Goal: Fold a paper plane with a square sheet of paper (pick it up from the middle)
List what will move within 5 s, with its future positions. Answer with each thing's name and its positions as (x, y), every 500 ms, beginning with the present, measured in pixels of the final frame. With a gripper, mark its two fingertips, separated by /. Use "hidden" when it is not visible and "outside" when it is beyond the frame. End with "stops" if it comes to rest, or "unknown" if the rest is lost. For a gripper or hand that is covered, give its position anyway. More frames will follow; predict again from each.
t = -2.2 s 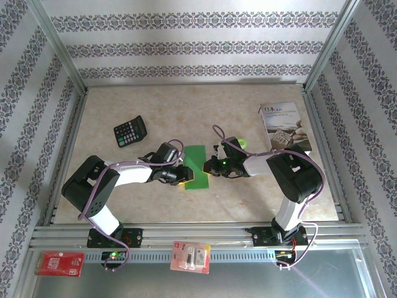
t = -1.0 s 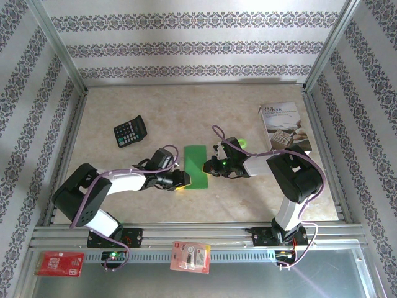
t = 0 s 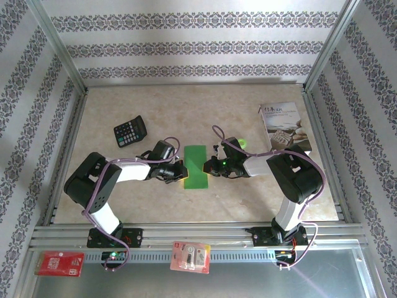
green sheet of paper: (195, 167) (195, 167) (196, 172) stops
robot's right gripper: (204, 172)/(204, 172) (204, 171)/(204, 171) (202, 169)/(204, 169) (187, 167)/(187, 167) (185, 169)/(185, 169) (185, 166)/(186, 166) (187, 159)/(187, 159) (189, 154)/(189, 154) (196, 145)/(196, 145) (194, 151)/(194, 151) (188, 160)/(188, 160)

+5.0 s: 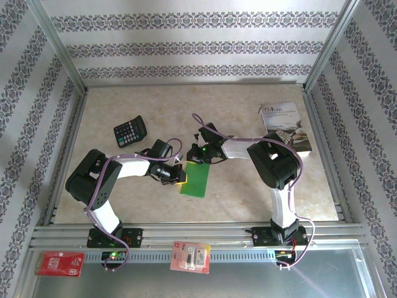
robot's left gripper: (186, 182)/(186, 182) (185, 178)/(188, 177) (189, 170)/(189, 170) (187, 176)/(187, 176) (185, 186)/(185, 186) (184, 193)/(184, 193) (180, 189)/(182, 188) (185, 169)/(191, 167) (191, 155)/(196, 154) (191, 160)/(194, 159) (191, 161)/(192, 161)
robot's right gripper: (188, 160)/(188, 160) (188, 160)/(188, 160) (188, 160)/(188, 160) (188, 160)/(188, 160) (188, 160)/(188, 160) (188, 160)/(188, 160) (187, 159)/(187, 159) (202, 149)/(205, 150) (220, 159)/(236, 159) (217, 166)/(233, 166) (202, 186)/(214, 188)

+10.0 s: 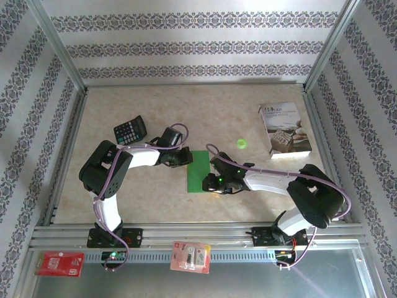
robot's right gripper: (204, 188)/(211, 190) (201, 185)/(208, 186) (200, 181)/(207, 183) (202, 183)/(209, 185) (204, 187)/(210, 188) (201, 186)/(208, 187) (199, 184)/(206, 185) (199, 181)/(206, 182) (198, 179)/(205, 180) stops

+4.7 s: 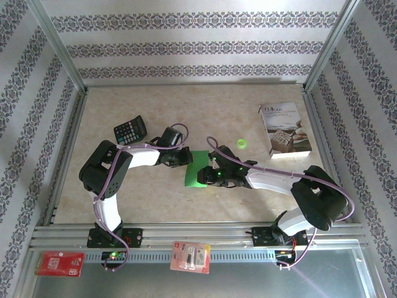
green sheet of paper: (197, 169) (198, 170) (198, 171) (198, 171) (197, 172) (197, 173) (198, 174) (199, 175) stops
robot's left gripper: (191, 161)/(192, 161) (191, 161)/(192, 161) (191, 161)/(192, 161) (190, 161)/(192, 161) (186, 161)/(196, 162) (196, 181)/(207, 191) (203, 183)/(203, 183) (206, 185)/(206, 185) (207, 187)/(207, 187) (201, 182)/(201, 182) (198, 181)/(198, 181)
robot's right gripper: (199, 179)/(206, 180) (199, 176)/(206, 177) (200, 169)/(207, 170) (204, 166)/(206, 167) (205, 167)/(205, 167) (205, 167)/(205, 167) (205, 168)/(205, 168) (214, 155)/(219, 158) (205, 163)/(207, 164) (207, 167)/(208, 167) (207, 167)/(208, 167)

